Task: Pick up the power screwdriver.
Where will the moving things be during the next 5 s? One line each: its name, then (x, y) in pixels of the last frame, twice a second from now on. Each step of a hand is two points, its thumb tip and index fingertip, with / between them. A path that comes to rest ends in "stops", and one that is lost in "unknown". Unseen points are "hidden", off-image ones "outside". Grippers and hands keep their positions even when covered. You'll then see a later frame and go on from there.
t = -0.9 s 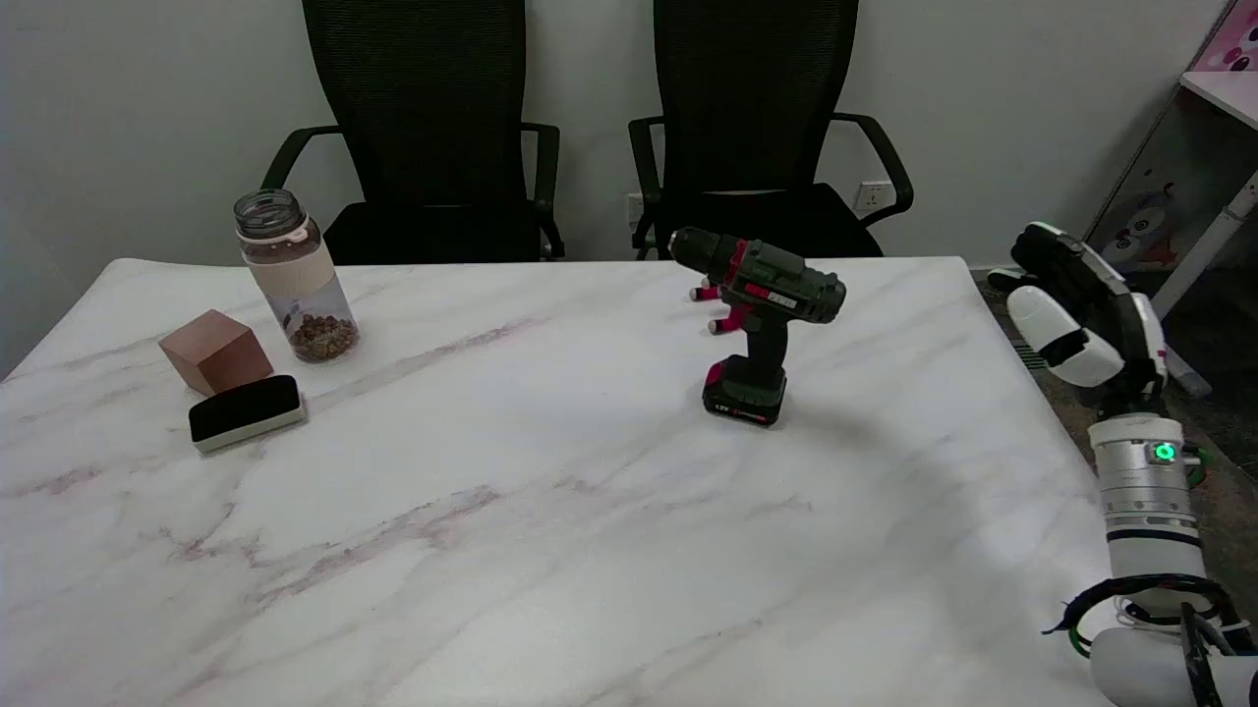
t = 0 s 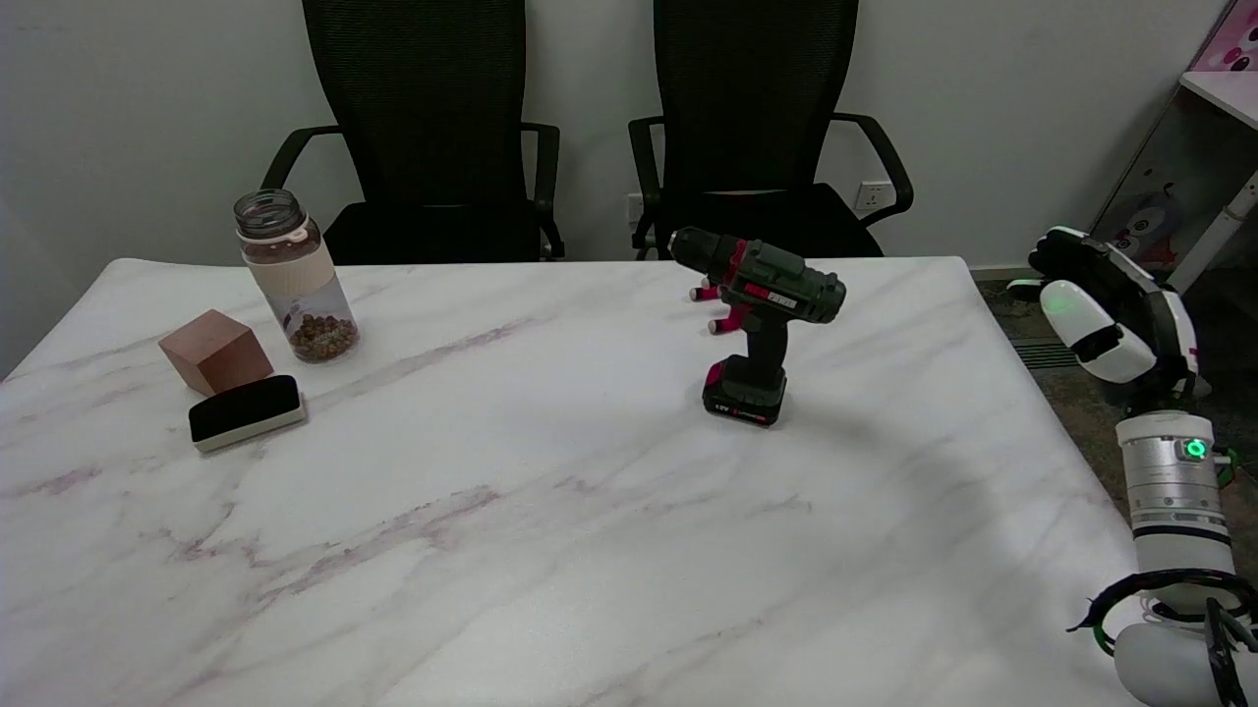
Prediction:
five-fingered robot hand: (1010, 289)/(1032, 253) (930, 310)/(960, 258) (851, 325)/(880, 269) (795, 329)/(817, 277) (764, 326)/(783, 279) (745, 327)/(762, 282) (732, 333)/(750, 288) (717, 344)/(739, 294) (720, 351)/(730, 298) (730, 367)/(723, 298) (728, 369)/(716, 291)

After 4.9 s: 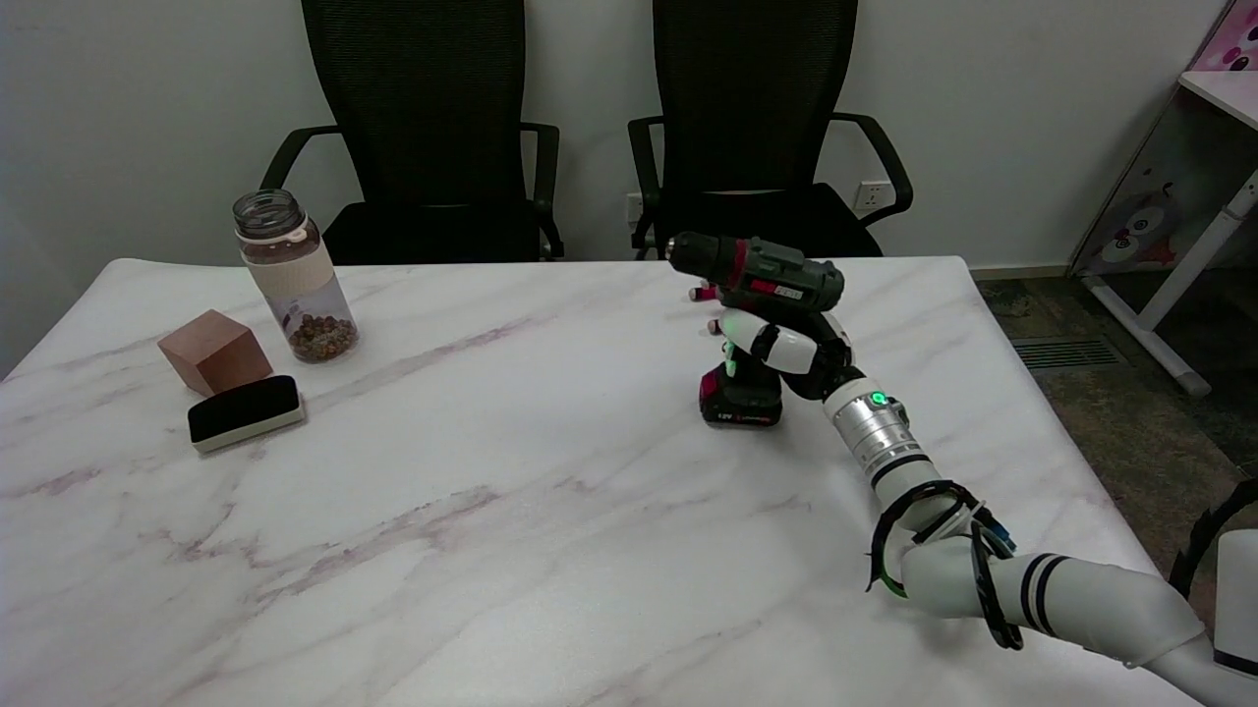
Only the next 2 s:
black and red power screwdriver: (755, 320) (737, 297) (706, 247) (680, 205) (655, 163)
five-fingered robot hand: (731, 373)/(719, 297) (714, 353)/(704, 267) (686, 312)/(672, 218) (661, 274)/(644, 179) (637, 236)/(615, 139)

